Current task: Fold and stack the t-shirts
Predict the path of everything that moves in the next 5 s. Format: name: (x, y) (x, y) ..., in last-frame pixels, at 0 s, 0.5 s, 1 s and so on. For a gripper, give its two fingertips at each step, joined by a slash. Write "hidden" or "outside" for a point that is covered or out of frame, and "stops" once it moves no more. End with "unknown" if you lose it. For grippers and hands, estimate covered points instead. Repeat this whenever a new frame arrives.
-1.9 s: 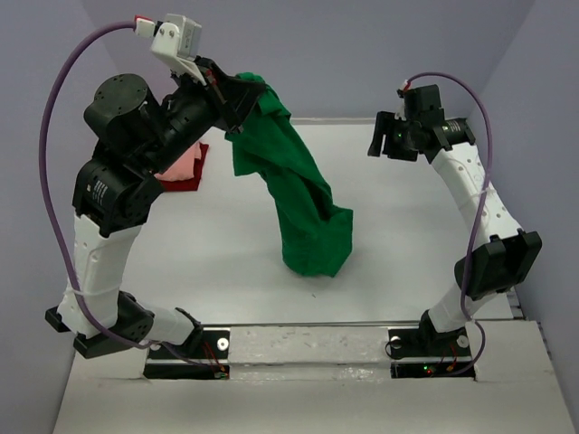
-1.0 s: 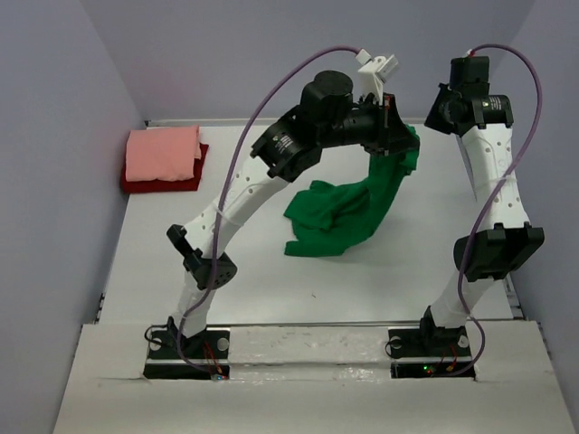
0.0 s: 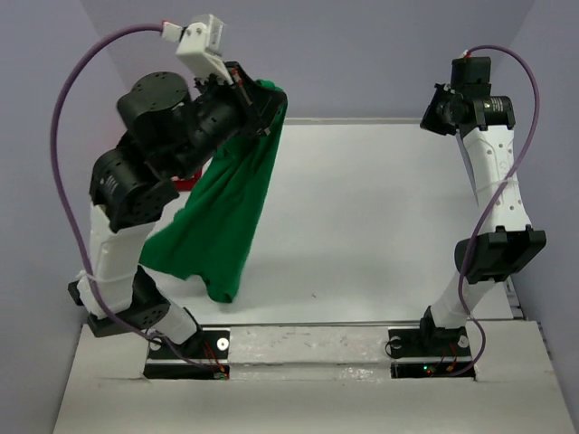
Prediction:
green t-shirt: (219, 199) (308, 170) (373, 204) (333, 193) (293, 181) (260, 184) (194, 200) (263, 182) (333, 189) (257, 210) (222, 165)
robot's left gripper: (283, 92)/(283, 92) (353, 109)/(353, 109) (337, 114)/(337, 114) (267, 89)/(267, 89) (312, 100)/(312, 100) (218, 84)/(218, 84) (198, 85)/(198, 85) (290, 95)/(290, 95) (343, 112)/(343, 112) (225, 90)/(225, 90) (299, 85)/(299, 85)

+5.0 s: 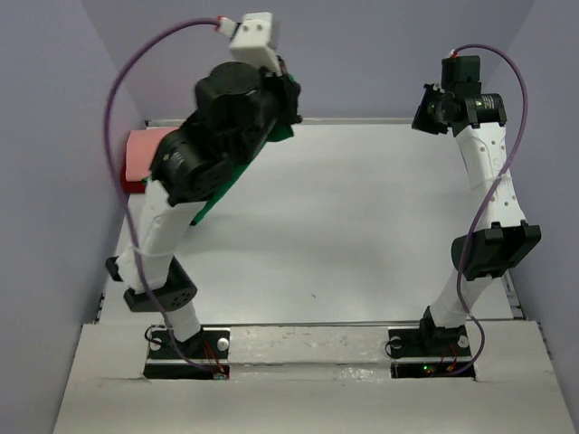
green t-shirt: (222, 165) (346, 182) (337, 210) (328, 237) (322, 254) (322, 254) (322, 254) (322, 254) (322, 254) (323, 252) (324, 248)
robot's left gripper: (299, 85)/(299, 85) (368, 117)/(368, 117) (300, 128)/(302, 128) (255, 165)/(266, 163) (250, 163)/(261, 159) (250, 165)/(261, 162) (246, 166)/(257, 162) (246, 165)/(257, 161) (245, 165)/(257, 161) (240, 187)/(252, 184) (244, 199)/(256, 197)
robot's right gripper: (416, 125)/(416, 125) (408, 138)/(408, 138) (404, 128)/(404, 128) (397, 138)/(397, 138) (374, 216)/(381, 218) (370, 223)/(381, 228) (385, 225)/(396, 231) (389, 230)/(399, 237) (391, 232)/(391, 232) (388, 226)/(388, 226) (396, 211)/(396, 211)

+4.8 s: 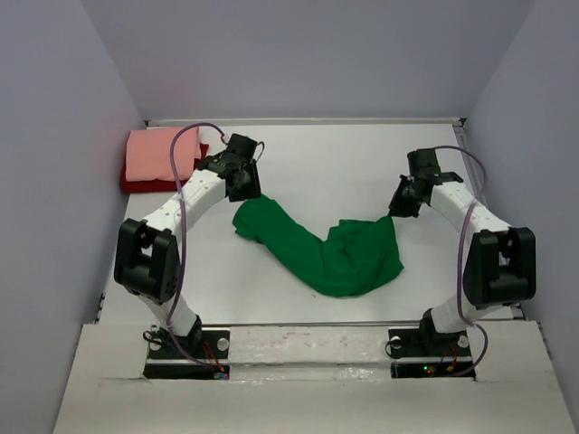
green t-shirt: (323, 250) (325, 244) (327, 237) (329, 226) (329, 225) (328, 225) (327, 226) (326, 223) (325, 220) (306, 176) (287, 177)
robot's left gripper: (245, 198)/(257, 196) (238, 208)/(250, 206) (246, 187)/(257, 185) (249, 185)/(260, 183) (253, 198)/(264, 196) (259, 190)/(269, 188) (260, 204)/(270, 202) (266, 202)/(266, 202) (253, 175)/(253, 175) (207, 123)/(207, 123) (190, 137)/(190, 137)
robot's right gripper: (392, 214)/(392, 214) (400, 202)/(400, 202) (405, 181)/(405, 181) (412, 160)/(412, 160) (407, 167)/(407, 167) (405, 167)/(405, 167) (403, 168)/(403, 168) (402, 168)/(402, 168) (404, 168)/(404, 168) (420, 132)/(420, 132) (448, 100)/(448, 100)

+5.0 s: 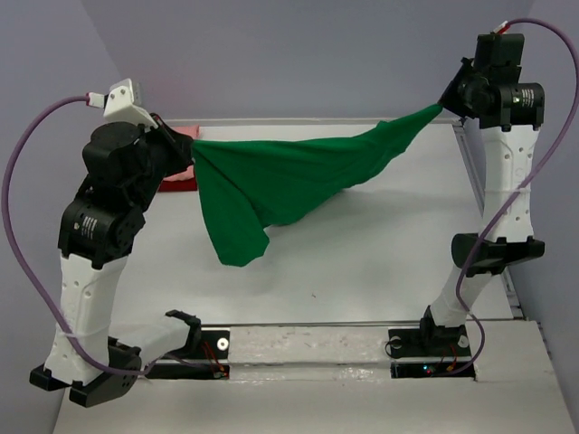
green t-shirt: (287, 177) (306, 187) (320, 197) (318, 199) (315, 200) (324, 183) (342, 154) (316, 191) (347, 178) (407, 148) (378, 184)
robot's left gripper: (190, 137)/(190, 137) (171, 147)/(171, 147) (184, 142)/(184, 142) (179, 138)/(179, 138) (150, 148)/(150, 148) (242, 131)/(242, 131) (213, 105)/(213, 105) (153, 104)/(153, 104) (172, 92)/(172, 92) (189, 90)/(189, 90) (200, 103)/(200, 103)
robot's right gripper: (448, 100)/(448, 100) (482, 91)/(482, 91) (462, 89)/(462, 89) (470, 72)/(470, 72) (489, 80)/(489, 80) (441, 77)/(441, 77) (502, 75)/(502, 75) (495, 69)/(495, 69) (476, 27)/(476, 27) outside (526, 47)/(526, 47)

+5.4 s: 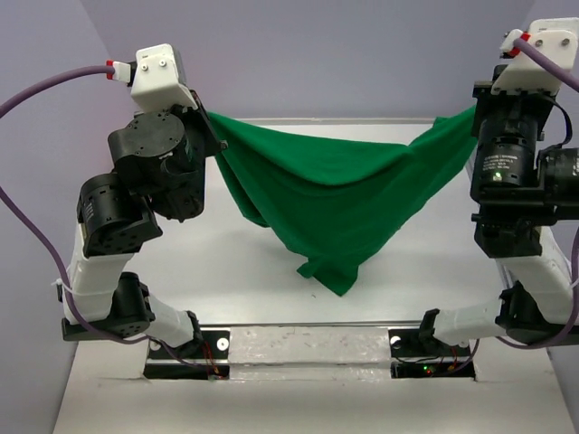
green t-shirt: (337, 189) (337, 191) (340, 197) (330, 194) (320, 190) (314, 185) (317, 178) (334, 176) (333, 173) (295, 178) (309, 172)
robot's left gripper: (201, 105)/(201, 105) (206, 108)/(206, 108) (206, 116)/(206, 116) (209, 120)/(209, 120) (214, 120)/(214, 120) (216, 126)/(216, 126) (201, 94)/(201, 94) (218, 106)/(218, 106) (199, 81)/(199, 81) (188, 61)/(188, 61) (184, 96)/(184, 96)
robot's right gripper: (511, 77)/(511, 77) (520, 107)/(520, 107) (531, 95)/(531, 95) (465, 56)/(465, 56) (473, 79)/(473, 79) (441, 97)/(441, 97) (453, 96)/(453, 96) (480, 96)/(480, 96) (486, 56)/(486, 56) (452, 89)/(452, 89) (460, 97)/(460, 97)

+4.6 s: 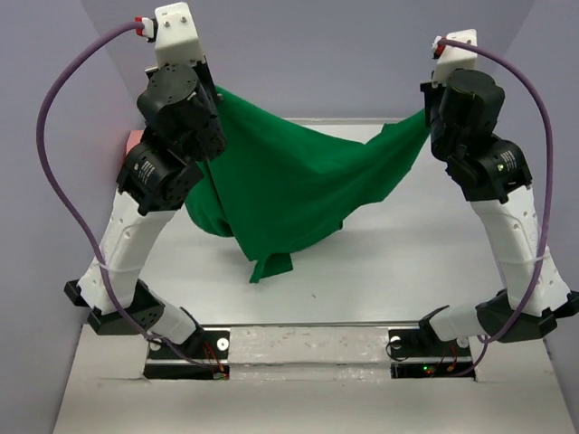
green t-shirt: (289, 179) (312, 171) (316, 169) (317, 168) (319, 185) (311, 188) (305, 188) (307, 183) (309, 190) stops
robot's left gripper: (188, 66)/(188, 66) (183, 95)/(183, 95) (184, 92)/(184, 92) (154, 104)/(154, 104) (147, 106)/(147, 106) (165, 119)/(165, 119) (202, 115)/(202, 115) (209, 113)/(209, 113) (189, 123)/(215, 117) (201, 146)/(232, 140) (192, 179)/(218, 171)
robot's right gripper: (451, 91)/(451, 91) (460, 95)/(460, 95) (474, 97)/(474, 97) (511, 106)/(511, 106) (525, 109)/(525, 109) (481, 104)/(481, 104) (420, 99)/(420, 99) (422, 113)/(422, 113) (413, 125)/(426, 127) (350, 171)/(365, 168) (358, 207)/(370, 210)

